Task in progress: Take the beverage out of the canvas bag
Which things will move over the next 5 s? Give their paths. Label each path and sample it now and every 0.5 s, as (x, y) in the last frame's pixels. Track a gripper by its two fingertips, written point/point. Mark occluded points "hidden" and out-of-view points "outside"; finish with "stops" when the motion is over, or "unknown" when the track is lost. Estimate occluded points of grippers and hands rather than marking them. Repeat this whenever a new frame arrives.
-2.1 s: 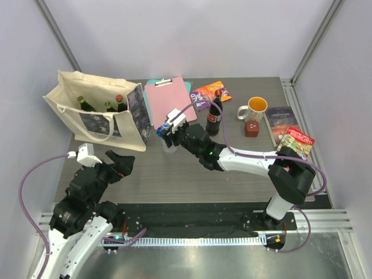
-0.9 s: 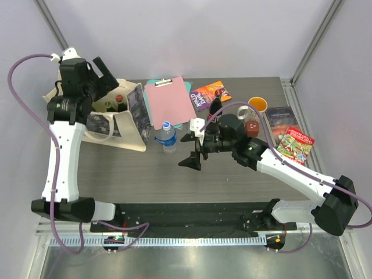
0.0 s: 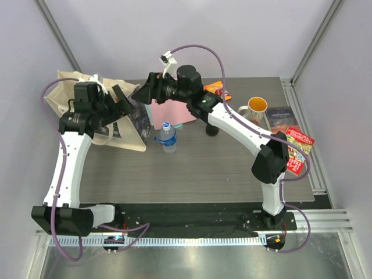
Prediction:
cola bottle with red cap: hidden (123, 112) hidden hidden (123, 112) (123, 112) (123, 112) (122, 111) (120, 105) (117, 100) (116, 99)
robot's left gripper: (117, 117)/(134, 108) (122, 113)/(140, 107) (114, 107)/(133, 100) (106, 103)/(125, 95) (111, 101)/(125, 96) (117, 98)/(128, 96) (119, 98)/(123, 98) (116, 97)/(122, 96) (114, 92)/(119, 91) (106, 83)/(112, 82) (105, 82)/(110, 80)
robot's right gripper: (132, 97)/(143, 95) (129, 94)/(142, 95) (132, 91)/(142, 94) (137, 95)/(144, 97) (136, 97)/(143, 99) (135, 98)/(142, 99) (135, 98)/(142, 99) (133, 99)/(143, 99) (132, 98)/(144, 96) (133, 91)/(143, 83) (115, 92)/(123, 77)

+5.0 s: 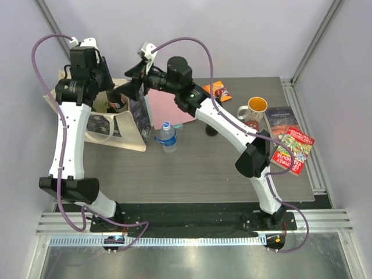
cola bottle with red cap: (116, 99) (116, 98) (115, 98) (115, 99) (117, 100) (119, 93) (121, 85) (132, 80) (168, 111) (197, 133) (204, 143)
robot's left gripper: (105, 82)/(111, 81) (104, 81)/(110, 79) (104, 84)/(110, 82) (104, 84)/(110, 82) (91, 74)/(110, 64) (72, 81)/(94, 69) (78, 104)/(98, 92) (83, 113)/(104, 102) (88, 116)/(108, 105) (90, 115)/(111, 105) (94, 115)/(113, 104)
robot's right gripper: (116, 90)/(124, 75) (111, 102)/(118, 86) (102, 101)/(110, 86) (102, 96)/(107, 85) (104, 95)/(109, 85) (104, 89)/(111, 80) (105, 76)/(112, 67) (112, 61)/(120, 51) (149, 91)/(155, 82) (192, 117)/(197, 109) (196, 131)/(201, 125)

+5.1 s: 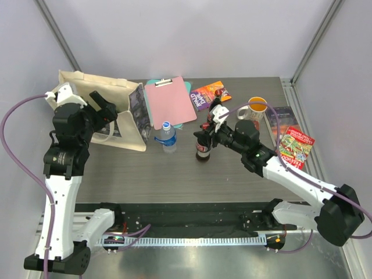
robot's left gripper: (94, 115)/(113, 105) (93, 116)/(113, 104) (96, 110)/(116, 97) (99, 102)/(120, 90) (92, 106)/(112, 94) (91, 111)/(109, 99) (90, 108)/(109, 96) (82, 98)/(101, 85) (93, 103)/(110, 90) (97, 106)/(113, 93) (94, 116)/(113, 106)
robot's right gripper: (195, 131)/(200, 125) (190, 128)/(196, 122) (187, 126)/(196, 117) (187, 123)/(200, 107) (182, 123)/(191, 101) (171, 127)/(175, 107) (133, 106)/(143, 100) (121, 101)/(137, 102) (134, 105)/(136, 105) (131, 124)/(133, 123) (130, 126)/(132, 125)

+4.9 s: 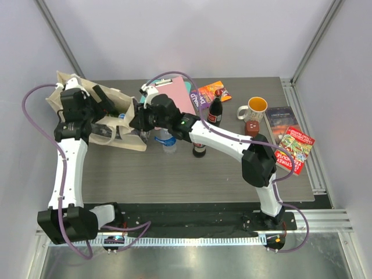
water bottle with blue label: (125, 125) (125, 125) (125, 125) (125, 125) (125, 125) (125, 125) hidden hidden hidden hidden (121, 113)
robot's left gripper: (94, 114)/(112, 103) (93, 117)/(112, 107) (96, 112)/(115, 105) (98, 107)/(116, 100) (101, 107)/(118, 100) (112, 119)/(126, 112) (114, 119)/(129, 114) (113, 119)/(127, 115) (118, 118)/(130, 116) (122, 117)/(127, 116) (116, 104)/(122, 103)
robot's right gripper: (130, 126)/(132, 125) (129, 129)/(131, 127) (129, 131)/(131, 129) (129, 131)/(131, 129) (129, 133)/(131, 131) (129, 134)/(131, 132) (130, 134)/(132, 131) (131, 132)/(133, 130) (133, 131)/(134, 129) (133, 128)/(136, 125) (137, 116)/(144, 105)

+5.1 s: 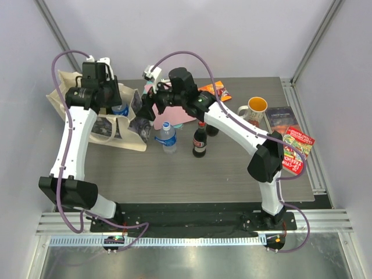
water bottle with blue label: (121, 113) (118, 107) (116, 102) (115, 102) (115, 101) (114, 99) (117, 91) (132, 73) (165, 76) (221, 97) (242, 124)
robot's left gripper: (115, 101)/(120, 100) (110, 94)/(116, 93) (105, 90)/(112, 88) (107, 89)/(113, 88) (104, 88)/(110, 86) (87, 82)/(107, 73) (76, 97)/(96, 88) (82, 111)/(102, 102) (87, 117)/(108, 107) (93, 117)/(113, 107) (96, 116)/(115, 105)
robot's right gripper: (136, 116)/(144, 102) (123, 105)/(129, 85) (110, 111)/(118, 91) (105, 110)/(113, 89) (103, 102)/(108, 90) (103, 102)/(109, 89) (104, 86)/(111, 74) (118, 64)/(126, 52) (154, 74)/(160, 61) (212, 87)/(222, 77) (238, 116)/(250, 112)

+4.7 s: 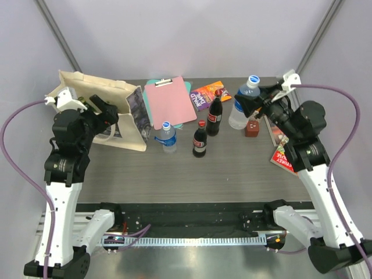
water bottle with blue label: (244, 103) (241, 137) (237, 138) (235, 140) (237, 145) stops
robot's left gripper: (95, 117)/(114, 106) (95, 117)/(114, 105) (96, 119)/(115, 107) (99, 118)/(117, 106) (99, 118)/(117, 106) (94, 108)/(114, 97) (89, 105)/(107, 92) (82, 106)/(100, 92) (81, 108)/(99, 94) (85, 109)/(102, 95) (91, 109)/(107, 97)
robot's right gripper: (237, 94)/(248, 87) (235, 127)/(245, 124) (229, 126)/(239, 122) (227, 133)/(240, 127) (229, 130)/(246, 120) (218, 118)/(231, 101) (169, 124)/(175, 108) (127, 120)/(130, 96) (117, 127)/(116, 108) (118, 129)/(118, 127) (116, 135)/(116, 134)

